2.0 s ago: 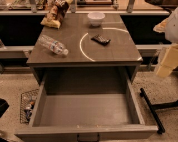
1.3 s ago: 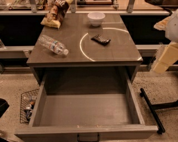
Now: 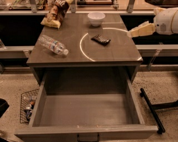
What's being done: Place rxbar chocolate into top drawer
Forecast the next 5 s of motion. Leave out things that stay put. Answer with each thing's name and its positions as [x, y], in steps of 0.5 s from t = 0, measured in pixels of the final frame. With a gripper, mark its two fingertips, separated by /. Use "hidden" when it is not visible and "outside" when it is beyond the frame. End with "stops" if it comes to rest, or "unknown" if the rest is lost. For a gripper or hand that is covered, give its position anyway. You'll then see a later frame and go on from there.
robot gripper: [128, 34]/[154, 11] [126, 35]/[152, 12] [119, 38]/[142, 17] [110, 42]/[131, 22] [104, 44]/[122, 27] [99, 45]/[117, 29] [96, 47]/[112, 33] [95, 48]/[110, 34] [95, 46]/[107, 35] [96, 44]/[104, 36] [97, 42]/[102, 37]

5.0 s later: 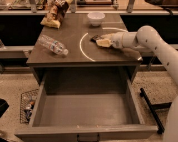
black rxbar chocolate bar: [100, 40] [100, 40] [100, 40] [100, 40] [100, 40] [100, 33] [100, 25] [97, 31] [94, 43] [91, 58] [89, 73]
robot gripper: [97, 42]/[102, 37] [97, 42]/[102, 37] [97, 42]/[102, 37] [97, 42]/[102, 37] [97, 42]/[102, 37] [97, 35]/[102, 29] [96, 27]/[102, 20] [95, 34]/[100, 26] [92, 46]/[97, 38] [89, 62]/[93, 53] [88, 77]/[91, 67]

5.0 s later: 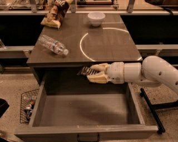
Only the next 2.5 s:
black rxbar chocolate bar: [89, 73] [88, 78] [86, 86] [80, 96] [76, 102] [76, 102]
robot gripper: [88, 77]/[91, 67] [87, 83]/[90, 73] [85, 90]/[87, 80] [80, 100]/[82, 91] [76, 106]/[78, 97] [76, 106]/[78, 97]

